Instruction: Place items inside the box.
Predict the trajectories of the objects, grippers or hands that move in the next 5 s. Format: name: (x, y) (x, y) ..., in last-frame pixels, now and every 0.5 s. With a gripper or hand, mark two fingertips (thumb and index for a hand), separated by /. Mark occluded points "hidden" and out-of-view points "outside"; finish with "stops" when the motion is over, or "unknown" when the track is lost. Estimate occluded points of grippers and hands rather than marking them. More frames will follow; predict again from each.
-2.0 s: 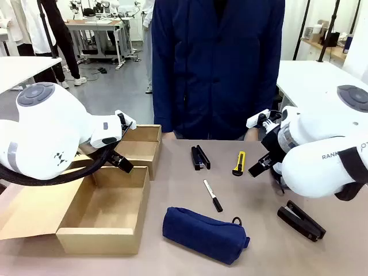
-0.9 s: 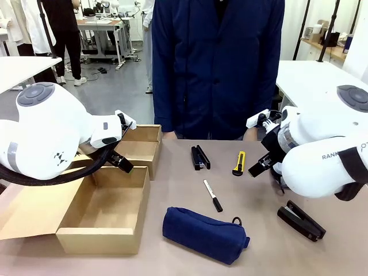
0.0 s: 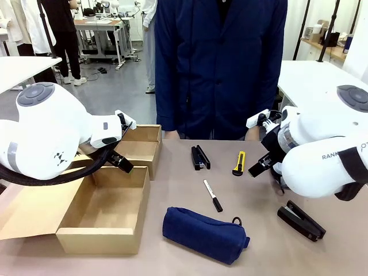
large black stapler: (301, 221) (301, 221) (301, 221) (301, 221) (301, 221) (301, 221) (301, 221) (301, 221) (279, 192) (251, 157) (220, 127)
hand on the left: (179, 143)/(174, 150) (178, 143)/(174, 150) (177, 144)/(173, 151) (177, 145)/(172, 152) (177, 145)/(173, 152) (178, 145)/(174, 152) (177, 144)/(172, 151) (174, 142)/(169, 149) (177, 137)/(172, 143) (181, 131)/(176, 136) (182, 125)/(175, 129)
hand on the right: (245, 143)/(249, 150) (244, 143)/(248, 150) (244, 143)/(248, 150) (244, 143)/(248, 150) (244, 144)/(248, 151) (242, 140)/(246, 146) (240, 136)/(246, 142) (264, 187)/(282, 203) (256, 171)/(270, 187) (240, 138)/(245, 151) (226, 111)/(224, 120)
robot's left gripper: (130, 170)/(110, 157) (132, 170)/(113, 158) (116, 135)/(97, 127) (9, 106)/(4, 116) outside outside stops
robot's right gripper: (270, 160)/(251, 173) (270, 162)/(251, 174) (296, 135)/(275, 134) outside outside outside outside outside/(360, 128) outside outside (367, 151)/(358, 129)

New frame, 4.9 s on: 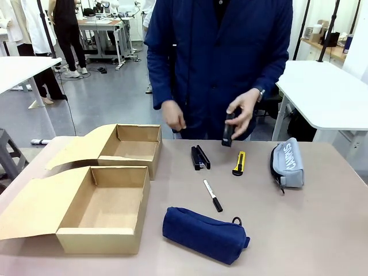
navy blue pencil case: (205, 235) (205, 235) (205, 235) (205, 235) (205, 235) (205, 235) (205, 236) (204, 229) stops
large black stapler: (229, 129) (187, 121) (145, 129) (128, 146) (128, 151) stops
hand on the left: (185, 127)/(179, 130) (172, 118)/(161, 127) (151, 126)/(134, 136) (137, 145)/(118, 151) (147, 122)/(137, 128) outside outside outside outside (170, 142)/(164, 150) (171, 142)/(166, 150)
hand on the right: (228, 112)/(226, 122) (217, 105)/(214, 113) (221, 119)/(222, 126) (236, 139)/(240, 144) (233, 140)/(237, 146) outside outside outside outside (237, 135)/(241, 143) (235, 147)/(241, 154)
robot's right gripper: outside (273, 198)/(258, 192) (265, 206)/(250, 205) (256, 205)/(240, 214) (255, 185)/(230, 192) (255, 190)/(228, 194) (205, 229)/(181, 242) (205, 224)/(186, 244) (205, 205)/(186, 224) (210, 218)/(198, 233) (208, 226)/(202, 234)

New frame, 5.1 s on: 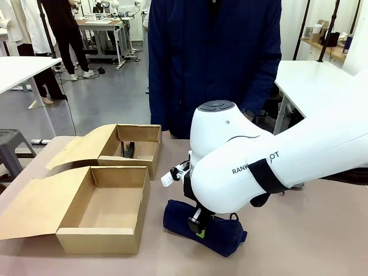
navy blue pencil case: (204, 228) (214, 221) (224, 213) (222, 213) (147, 203) (125, 195) (115, 188) (104, 191) (103, 206) (103, 211) (104, 209)
yellow utility knife: hidden hidden hidden (206, 117) hidden hidden (141, 151) stops
hand on the left: (171, 142)/(167, 150) (175, 137)/(171, 143) (178, 132)/(175, 137) (203, 113)/(198, 126) outside outside (153, 130)/(142, 143) (166, 122)/(155, 124) outside outside outside
hand on the right: (234, 150)/(241, 157) outside outside (205, 114)/(206, 122) (218, 129)/(221, 134) (225, 136)/(228, 141) (230, 141)/(234, 147) (233, 144)/(237, 150) outside outside outside
robot's right gripper: (206, 229)/(204, 232) (207, 228)/(206, 229) (224, 214)/(223, 215) (220, 212)/(219, 213) (141, 191)/(140, 191) (131, 192)/(129, 192) (123, 178)/(122, 178) (106, 186)/(105, 185) (104, 206)/(103, 206) (106, 216)/(101, 215) (109, 213)/(95, 211)

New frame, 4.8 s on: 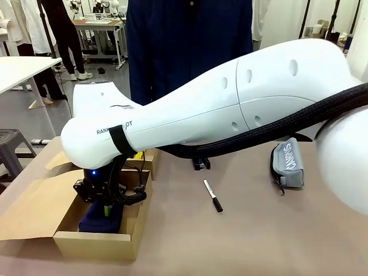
grey lettered pencil case: (287, 164) (287, 164) (287, 164) (287, 164) (287, 163) (287, 161) (258, 152) (210, 140) (161, 127) (142, 127) (143, 134)
hand on the left: outside outside outside outside outside (178, 139)/(173, 143) (171, 133)/(164, 136) (158, 123)/(149, 125) (146, 113)/(134, 115) (145, 108)/(133, 112) (151, 108)/(141, 113)
hand on the right: outside outside (229, 142)/(233, 148) (238, 137)/(242, 142) (261, 145)/(277, 148) (268, 145)/(280, 152) (262, 141)/(269, 150) (247, 136)/(251, 142) (232, 130)/(232, 135) (227, 131)/(228, 136) (231, 136)/(233, 141)
robot's right gripper: (117, 213)/(88, 209) (114, 201)/(87, 196) (133, 175)/(99, 166) (163, 184)/(129, 172) (200, 155)/(173, 133) (296, 144)/(278, 106) outside outside outside outside (305, 159)/(293, 138)

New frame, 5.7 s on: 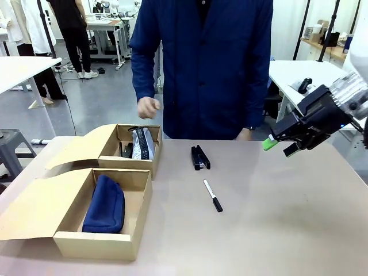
white marker with black cap: (213, 195) (213, 195) (213, 195) (213, 195) (213, 195) (213, 195) (213, 195) (209, 185) (148, 141) (122, 136) (120, 141)
hand on the left: (159, 108)/(154, 116) outside outside outside outside outside (206, 178)/(215, 184) (205, 177)/(212, 184) (157, 136)/(150, 143) (132, 131)/(123, 140) (128, 135)/(120, 143)
hand on the right: (236, 143)/(241, 150) (229, 141)/(233, 147) outside outside outside outside (239, 141)/(243, 147) (239, 141)/(244, 147) (238, 142)/(242, 148) (236, 143)/(240, 149) (235, 143)/(239, 149)
robot's right gripper: (285, 154)/(265, 147) (252, 157)/(229, 153) (229, 149)/(205, 147) (224, 149)/(201, 154) (201, 153)/(178, 153) (275, 135)/(263, 121) (356, 198)/(366, 187) (351, 207)/(361, 198) (354, 204)/(363, 194) (320, 192)/(319, 185) (236, 168)/(223, 173)

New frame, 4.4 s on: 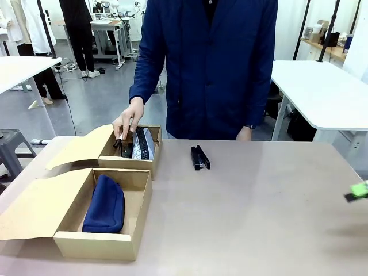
small dark stapler: (201, 158) (201, 158) (201, 158) (201, 158) (201, 158) (201, 158) (201, 158) (201, 158) (201, 158) (200, 158) (212, 166)
white marker with black cap: (122, 135) (120, 140) (118, 146) (118, 149) (118, 152) (118, 154) stops
hand on the left: (133, 131)/(124, 139) (129, 133)/(121, 142) (123, 139)/(116, 148) (123, 142)/(115, 150) (123, 144)/(114, 152) (124, 146)/(114, 155) (129, 118)/(124, 129) (141, 110)/(139, 120) (155, 130)/(150, 137) outside outside
hand on the right: (236, 143)/(240, 149) (235, 143)/(239, 150) (235, 143)/(239, 149) (235, 143)/(240, 149) (236, 143)/(240, 149) (236, 143)/(241, 149) (234, 143)/(239, 149) (232, 143)/(237, 149) stops
robot's right gripper: (341, 198)/(345, 189) (236, 174)/(223, 179) (238, 165)/(225, 170) (227, 155)/(209, 161) (206, 151)/(186, 155) (207, 152)/(187, 156) (209, 153)/(188, 157) (209, 157)/(187, 158) (201, 164)/(198, 165) (199, 163)/(199, 163) (209, 169)/(198, 171)

